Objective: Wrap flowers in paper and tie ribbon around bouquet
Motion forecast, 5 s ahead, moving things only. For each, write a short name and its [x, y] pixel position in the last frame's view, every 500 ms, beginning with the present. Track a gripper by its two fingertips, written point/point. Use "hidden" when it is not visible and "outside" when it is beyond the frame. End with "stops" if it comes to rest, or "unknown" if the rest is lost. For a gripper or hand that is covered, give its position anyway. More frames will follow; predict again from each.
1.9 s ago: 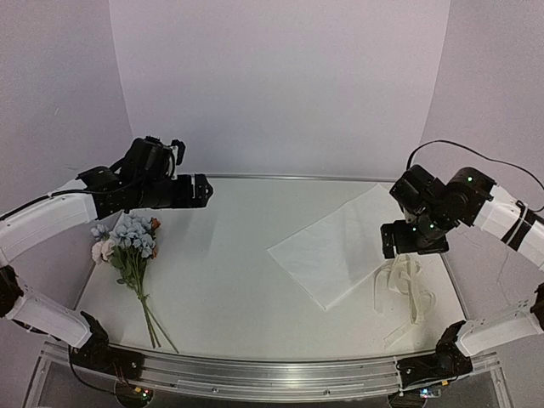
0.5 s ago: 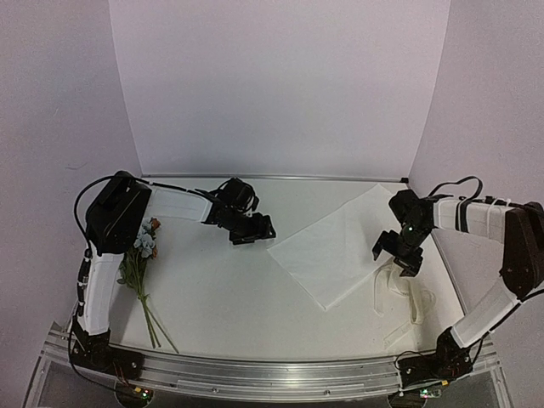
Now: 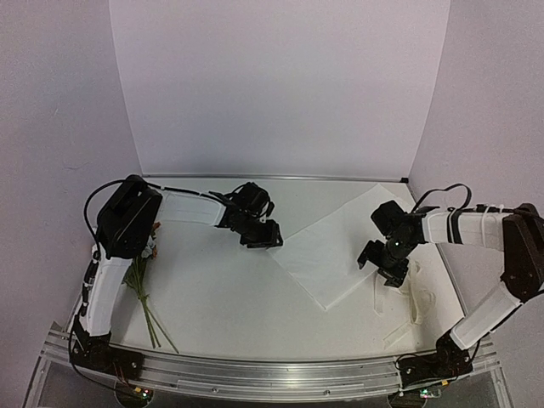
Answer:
white wrapping paper: [342, 244] [340, 249] [323, 246] [316, 245] [316, 244] [320, 233] [309, 233] [294, 236] [280, 238] [266, 240] [263, 236]
left gripper: [282, 244]/[266, 247] [271, 254]/[264, 257] [247, 258]/[235, 263] [236, 242]/[217, 248] [252, 236]/[239, 239] [263, 245]/[257, 248] [258, 251]/[254, 253] [247, 257]/[242, 262] [232, 267]/[223, 276] [218, 278]/[204, 290] [217, 276]/[206, 292]
right gripper: [360, 269]/[384, 285] [354, 274]/[372, 287] [333, 272]/[341, 284] [319, 278]/[331, 285] [320, 269]/[336, 282] [329, 250]/[339, 263] [325, 257]/[331, 265] [315, 263]/[320, 267] [304, 259]/[309, 263] [294, 254]/[298, 258] [287, 250]/[291, 255]

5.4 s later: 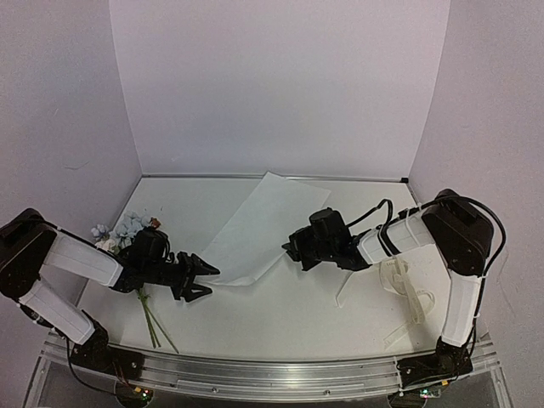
white wrapping paper: [262, 232] [260, 232] [258, 232] [257, 234] [255, 233] [254, 231] [253, 228] [251, 229] [248, 231] stops
left gripper: [219, 272]/[212, 292] [219, 271]/[214, 288] [219, 269]/[215, 285] [219, 266]/[214, 284] [221, 264]/[216, 284] [225, 263]/[221, 283] [230, 263]/[226, 283] [228, 263]/[225, 284] [227, 266]/[223, 287] [225, 270]/[221, 290] [224, 270]/[221, 291]
right gripper: [282, 247]/[286, 252] [280, 248]/[284, 253] [279, 248]/[283, 253] [278, 248]/[282, 253] [277, 247]/[281, 253] [274, 246]/[278, 251] [271, 244]/[275, 249] [268, 243]/[272, 248] stops

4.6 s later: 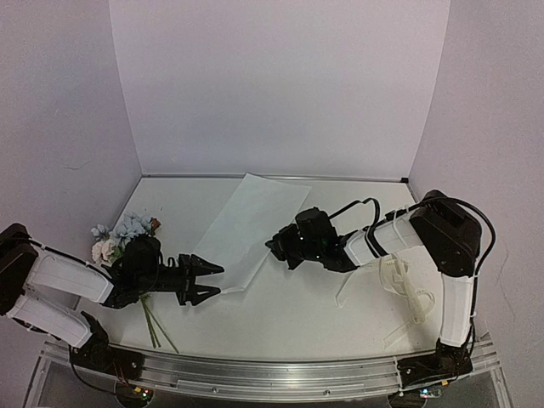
white wrapping paper: [245, 232] [246, 232] [247, 232] [243, 232] [241, 240] [239, 248] [241, 246] [244, 245] [246, 251] [248, 255] [250, 256]
left gripper: [224, 270]/[221, 291] [224, 270]/[221, 291] [224, 270]/[220, 291] [218, 270]/[216, 290] [206, 265]/[201, 285] [194, 259]/[185, 278] [198, 269]/[190, 279] [202, 276]/[197, 279] [205, 273]/[203, 276] [212, 274]/[211, 276] [214, 274]/[212, 276]
right gripper: [265, 244]/[269, 249] [266, 244]/[270, 249] [266, 244]/[270, 249] [264, 246]/[269, 251] [265, 253]/[270, 258] [268, 260]/[272, 265] [269, 263]/[273, 267] [273, 266]/[282, 272] [274, 274]/[290, 282] [244, 297]/[257, 303] [235, 303]/[250, 313]

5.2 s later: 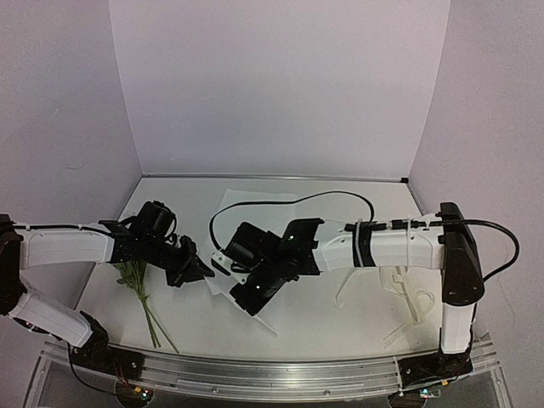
white wrapping paper: [250, 256] [254, 247] [253, 247] [253, 246] [252, 246] [252, 246] [252, 247] [257, 243] [272, 232] [278, 238] [272, 239]
left gripper: [214, 274]/[212, 276] [201, 263]/[184, 286] [200, 260]/[188, 281] [199, 256]/[191, 275] [206, 256]/[201, 270] [211, 258]/[207, 268] [214, 261]/[212, 266] [210, 265]/[208, 268] [192, 273]/[190, 276] [187, 251]/[185, 253] [184, 217]/[181, 220]
right gripper: [235, 301]/[250, 314] [256, 303]/[264, 316] [254, 300]/[261, 312] [253, 298]/[258, 308] [252, 297]/[258, 307] [239, 287]/[247, 298] [218, 271]/[228, 284] [243, 272]/[250, 280] [317, 288]/[321, 293] [323, 306]/[327, 311] [322, 293]/[325, 299]

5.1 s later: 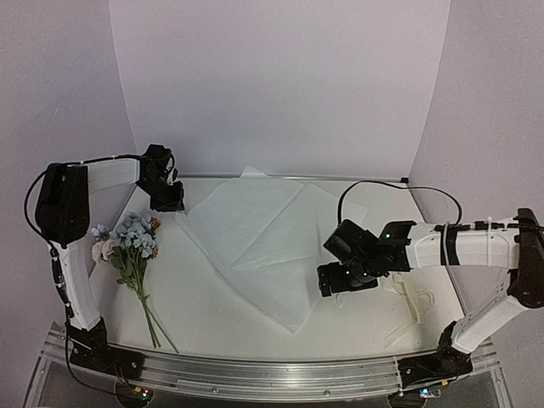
white wrapping paper: [270, 240] [259, 243] [262, 247] [269, 254] [264, 259] [259, 263] stops
artificial flower bouquet: [131, 257] [131, 257] [131, 257] [131, 257] [131, 257] [131, 257] [131, 256] [132, 255] [138, 226] [148, 166] [187, 160]
left gripper: [183, 208]/[179, 211] [202, 209]/[181, 211] [267, 233]/[252, 233] [298, 280]/[291, 279] [250, 270]/[236, 273] [202, 260]/[181, 267] [169, 259]/[147, 269] [149, 275]/[132, 283] [142, 256]/[130, 263] [151, 199]/[142, 202] [187, 191]/[180, 194]
right gripper: [321, 290]/[325, 296] [327, 274]/[331, 279] [349, 264]/[359, 268] [362, 263]/[384, 269] [358, 269]/[382, 274] [353, 274]/[380, 279] [348, 277]/[377, 282] [341, 275]/[369, 280] stops

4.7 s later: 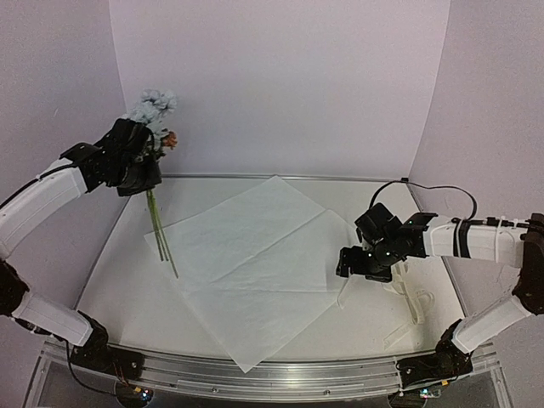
artificial flower bouquet: [151, 150] [205, 165] [258, 180] [283, 196] [288, 207] [286, 209] [284, 210] stops
cream ribbon: [401, 290] [401, 290] [401, 290] [401, 290] [401, 290] [403, 292] [407, 294] [412, 296] stops
left gripper: [153, 184]/[145, 186] [204, 195]/[197, 197] [256, 206]/[249, 209] [276, 210]/[265, 216] [262, 213]/[248, 221] [223, 233]/[213, 242] [201, 254]/[192, 262] [199, 242]/[187, 253] [181, 223]/[168, 236] [164, 209]/[150, 223] [164, 212]/[151, 224]
right gripper: [337, 275]/[366, 279] [341, 271]/[369, 276] [345, 268]/[372, 272] [348, 266]/[374, 270] [349, 266]/[373, 270] [362, 272]/[381, 277] [372, 280]/[387, 286] [338, 286]/[348, 294] [276, 324]/[293, 335] [225, 363]/[250, 377] [220, 370]/[245, 381]

